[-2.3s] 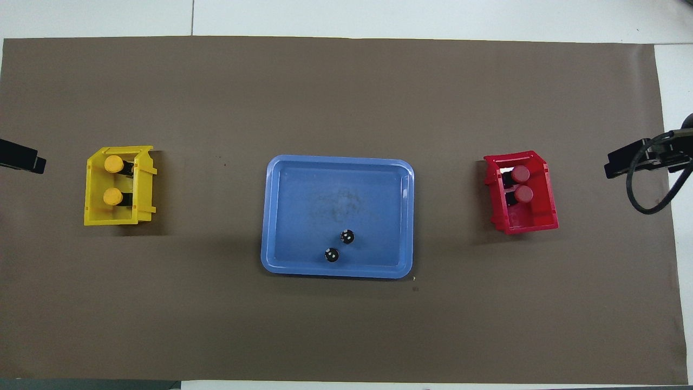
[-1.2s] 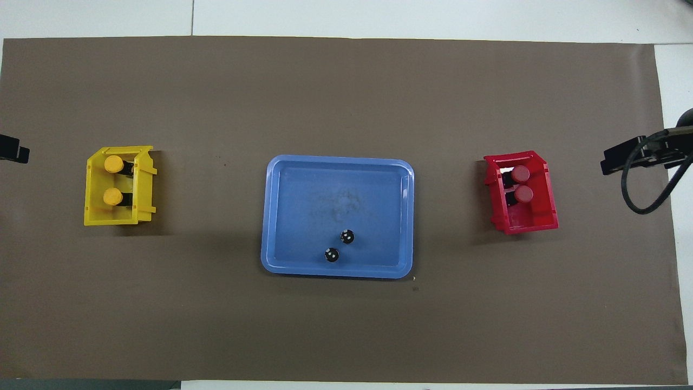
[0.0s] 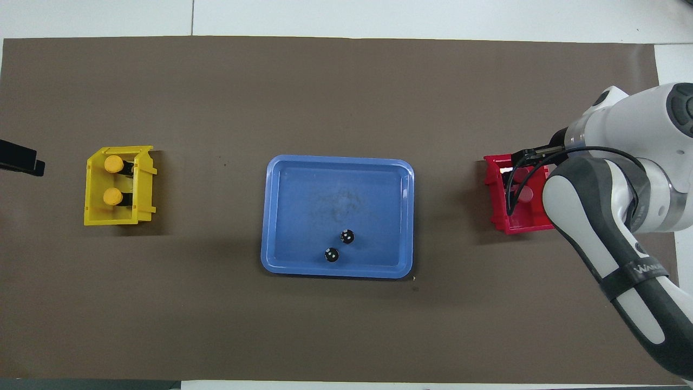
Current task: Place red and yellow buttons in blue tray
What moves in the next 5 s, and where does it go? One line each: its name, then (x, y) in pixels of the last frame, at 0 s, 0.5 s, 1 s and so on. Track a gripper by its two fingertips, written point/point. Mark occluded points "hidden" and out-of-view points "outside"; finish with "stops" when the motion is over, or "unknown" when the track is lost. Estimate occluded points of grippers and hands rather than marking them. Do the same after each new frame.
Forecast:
red button: (518, 174) (518, 174) hidden hidden hidden (408, 164) hidden hidden (345, 194) stops
yellow button: (117, 165) (117, 165) (117, 165) (117, 165) (117, 165) (117, 165) (117, 165) (117, 165) (114, 155) (143, 145) (270, 182)
robot's left gripper: (35, 167)/outside (57, 175)/outside (68, 176)/(8, 170) (60, 180)/(1, 176) (64, 157)/(9, 156) (99, 147)/(66, 147) (120, 150)/(89, 151) (129, 160)/(100, 161) (118, 151)/(100, 152) (152, 128)/(131, 130) (281, 176)/(262, 179)
robot's right gripper: (547, 157)/(516, 162) (536, 163)/(508, 166) (530, 170)/(506, 173) (532, 169)/(515, 171) (511, 141)/(491, 143) (376, 172)/(358, 172) (360, 184)/(342, 183) (371, 183)/(337, 182) (498, 148)/(456, 149) (576, 170)/(532, 175) (563, 174)/(525, 177)

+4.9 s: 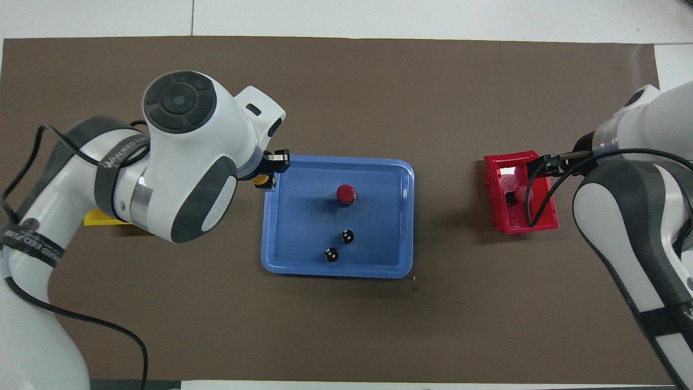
red button: (521, 195) (521, 195) (521, 195) hidden hidden hidden hidden hidden (387, 182) stops
yellow button: (264, 180) (304, 194) (315, 201) stops
robot's left gripper: (273, 172)/(253, 175) (307, 186)/(290, 187) (319, 192)/(302, 194) (307, 183)/(265, 187) (175, 153)/(130, 154) (116, 168)/(76, 170) (120, 181)/(86, 183) (126, 188)/(94, 190) (124, 188)/(93, 190) (123, 188)/(92, 191) (121, 195)/(103, 197)
robot's right gripper: (569, 171)/(529, 174) (544, 182)/(512, 186) (535, 188)/(507, 193) (532, 191)/(513, 195) (542, 177)/(525, 181) (485, 154)/(466, 157) (400, 170)/(382, 171) (398, 178)/(379, 179) (467, 157)/(422, 154) (606, 164)/(551, 160) (691, 171)/(630, 167)

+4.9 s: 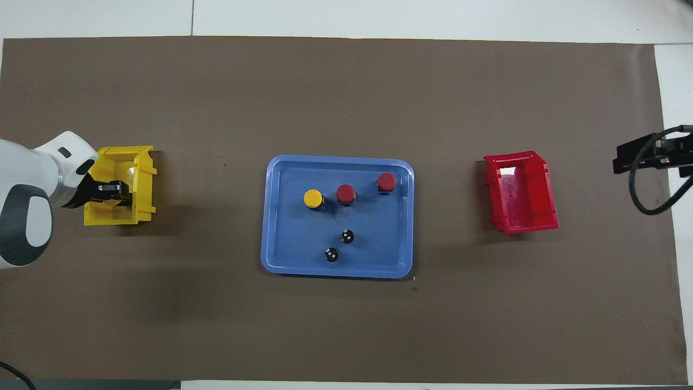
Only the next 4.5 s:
yellow button: (116, 197) (138, 189) (160, 180) (203, 178) (264, 186) (281, 197) stops
robot's left gripper: (124, 194)/(98, 196) (116, 181)/(98, 182) (118, 163)/(94, 163) (215, 168)/(197, 173) (271, 179)/(254, 184) (284, 188)/(267, 192) (287, 199)/(270, 203) (291, 194)/(261, 201) (204, 160)/(159, 169) (106, 166)/(52, 175)

